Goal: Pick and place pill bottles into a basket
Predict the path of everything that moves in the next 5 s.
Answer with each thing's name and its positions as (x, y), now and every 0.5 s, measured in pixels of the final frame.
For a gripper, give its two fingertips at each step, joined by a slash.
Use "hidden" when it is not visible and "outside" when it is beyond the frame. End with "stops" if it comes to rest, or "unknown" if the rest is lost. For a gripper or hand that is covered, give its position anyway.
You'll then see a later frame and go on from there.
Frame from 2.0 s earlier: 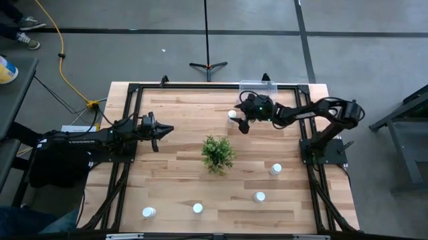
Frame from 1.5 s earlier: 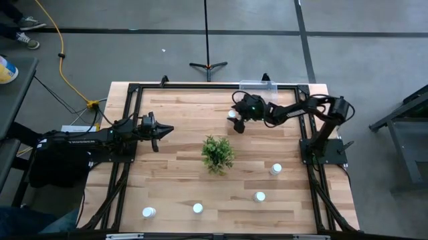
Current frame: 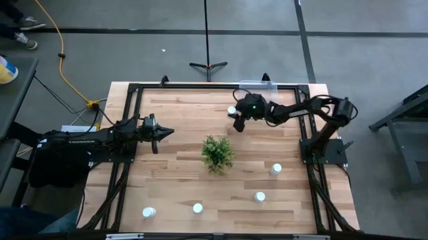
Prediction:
white pill bottle: (231, 112) (240, 94) (251, 87) (261, 92) (266, 99) (267, 101) (267, 101) (267, 101) hidden hidden (267, 101)
robot's right gripper: (228, 114)/(230, 109) (236, 92)/(239, 89) (249, 87)/(253, 85) (259, 94)/(264, 91) (266, 100)/(270, 97) (266, 102)/(271, 97) (264, 102)/(272, 96) (257, 88)/(264, 82) (252, 100)/(254, 92) (248, 127)/(247, 118) (253, 145)/(251, 137)

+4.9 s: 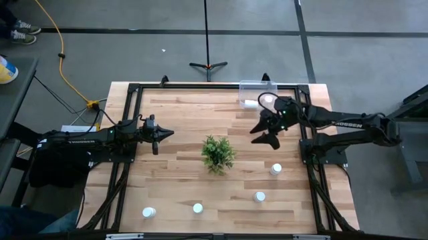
robot's right gripper: (251, 142)/(250, 133) (260, 155)/(259, 148) (270, 166)/(271, 158) (276, 165)/(277, 156) (281, 159)/(281, 147) (282, 165)/(283, 153) (279, 166)/(279, 154) (277, 174)/(276, 161) (277, 175)/(277, 162) (275, 175)/(275, 162) (274, 176)/(274, 163)

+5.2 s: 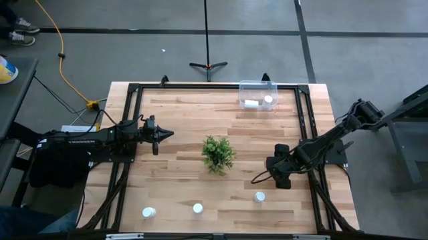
robot's right gripper: (274, 176)/(274, 163) (274, 176)/(274, 164) (274, 175)/(274, 164) (274, 175)/(274, 163) (274, 174)/(274, 165) (275, 174)/(275, 167) (276, 174)/(276, 167) (277, 174)/(277, 168) (277, 174)/(277, 171) (282, 176)/(283, 166) (282, 176)/(286, 163)

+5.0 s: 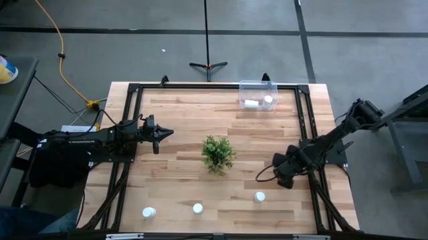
white pill bottle: hidden hidden hidden hidden hidden hidden hidden (248, 150) (251, 141) (255, 132) (249, 135)
robot's right gripper: (282, 176)/(286, 163) (283, 175)/(286, 164) (283, 174)/(285, 167) (283, 175)/(285, 169) (281, 176)/(283, 170) (276, 175)/(277, 169) (258, 175)/(259, 169) (242, 152)/(242, 147) (250, 137)/(245, 131) (253, 136)/(247, 130) (244, 141)/(241, 136)

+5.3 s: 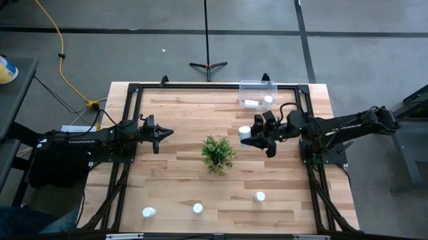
white pill bottle: (245, 137) (245, 131) (249, 116) (253, 100) (256, 87) (258, 86) (260, 85) (258, 81) (251, 74) (253, 75) (251, 80)
robot's right gripper: (241, 140)/(239, 135) (240, 134)/(241, 129) (244, 119)/(246, 114) (252, 101)/(255, 96) (251, 89)/(254, 85) (258, 81)/(263, 78) (258, 85)/(262, 82) (256, 83)/(260, 78) (249, 78)/(252, 73) (251, 78)/(253, 73) (249, 84)/(250, 79)

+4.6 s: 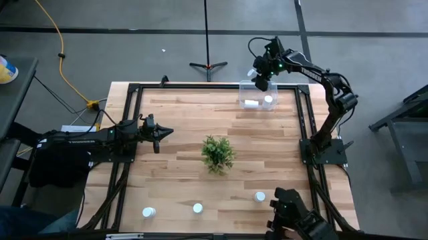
white pill bottle: (253, 75) (250, 81) (251, 90) (251, 92) stops
robot's right gripper: (252, 80)/(253, 75) (249, 86)/(250, 80) (251, 95)/(251, 90) (251, 97)/(251, 92) (250, 97)/(251, 92) (250, 100)/(251, 94) (251, 99)/(252, 92) (250, 98)/(251, 91) (248, 95)/(250, 88) (244, 90)/(246, 82) (239, 89)/(241, 81)

